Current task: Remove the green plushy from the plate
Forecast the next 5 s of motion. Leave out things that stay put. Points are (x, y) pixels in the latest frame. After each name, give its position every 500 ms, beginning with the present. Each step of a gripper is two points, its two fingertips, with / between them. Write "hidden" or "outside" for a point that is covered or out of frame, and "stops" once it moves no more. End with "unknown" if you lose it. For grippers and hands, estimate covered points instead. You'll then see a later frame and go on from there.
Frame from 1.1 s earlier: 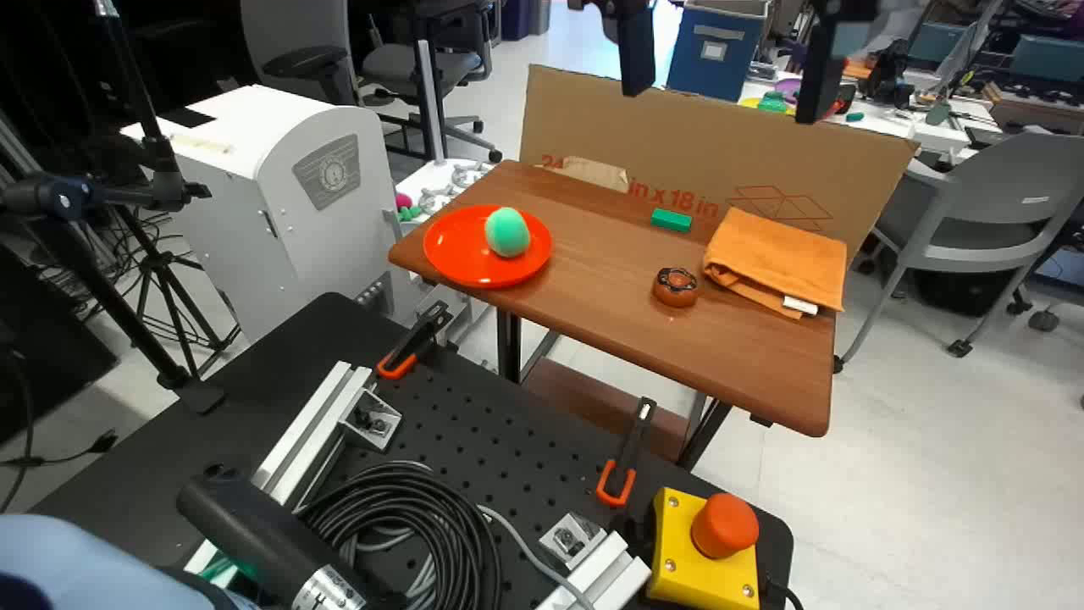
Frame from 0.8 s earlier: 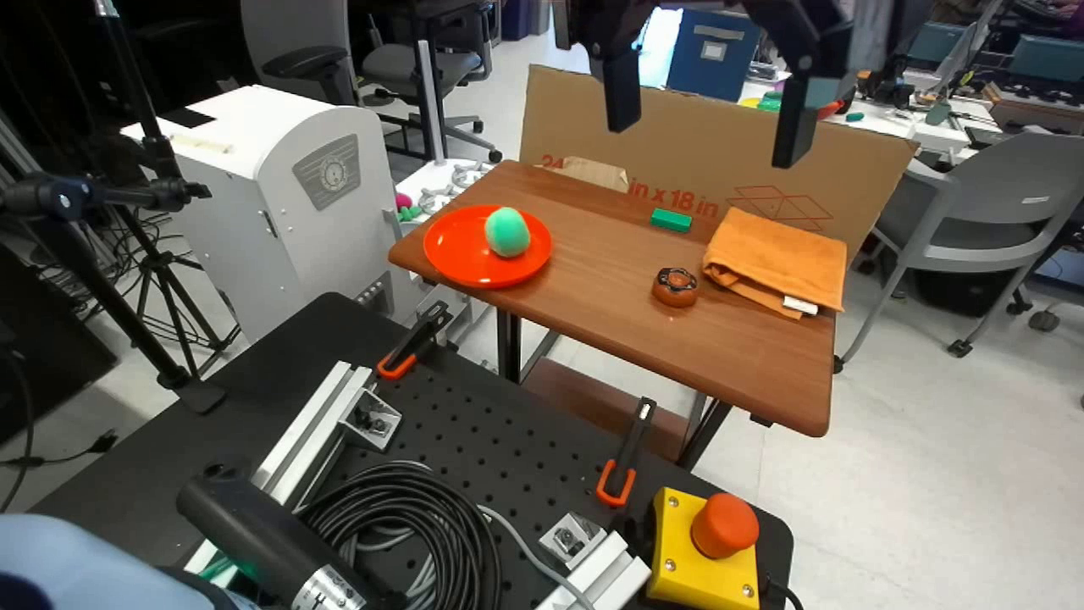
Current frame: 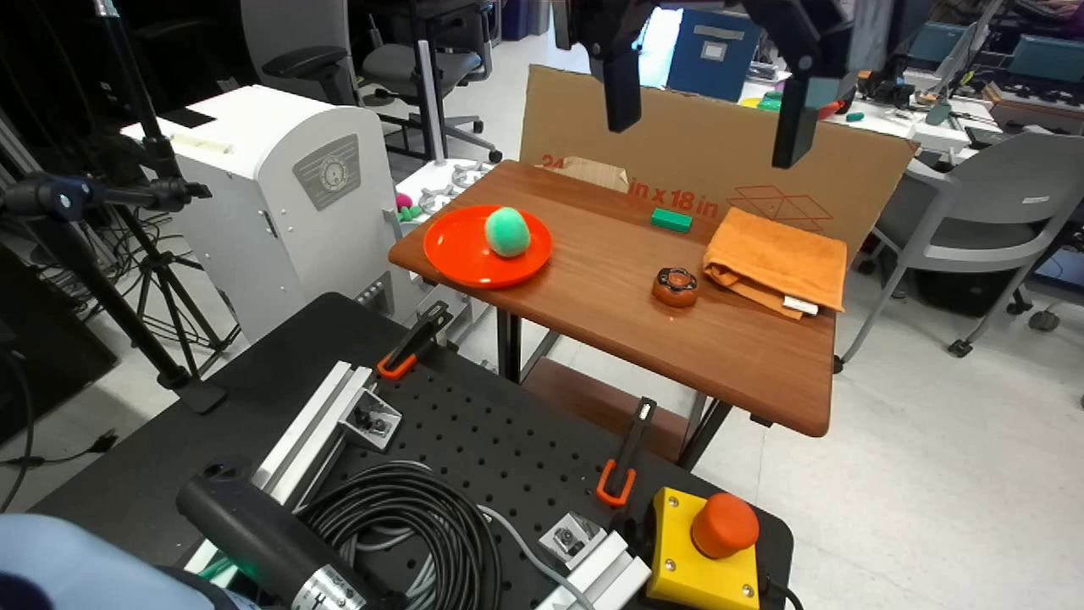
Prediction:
green plush ball: (506, 232) (506, 232) (506, 232) (506, 232) (506, 232) (506, 232) (506, 232) (506, 232) (506, 232) (498, 222) (488, 209)
gripper: (782, 157)/(632, 126) (782, 157)/(633, 126) (773, 143)/(629, 118) (760, 141)/(636, 126) (774, 163)/(665, 160) (708, 176)/(616, 184) (612, 165)/(536, 177) (567, 175)/(502, 177) (534, 206)/(478, 207) (528, 228)/(486, 229) (498, 218)/(483, 218)

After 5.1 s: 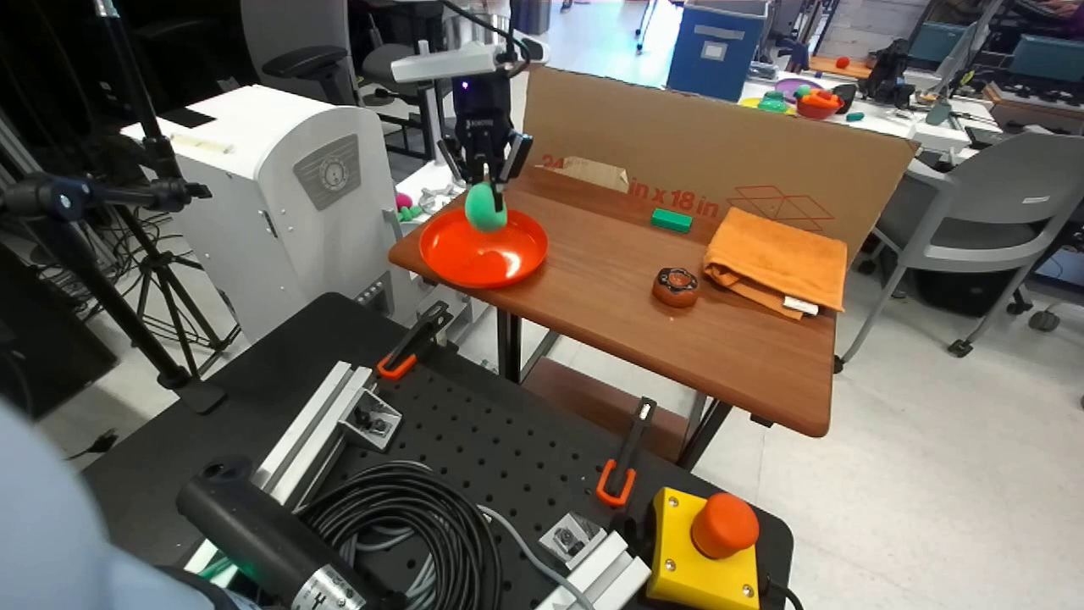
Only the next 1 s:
green plush ball: (486, 207) (532, 138) (571, 162)
gripper: (496, 209)/(481, 208) (538, 139)/(526, 138) (582, 162)/(572, 161)

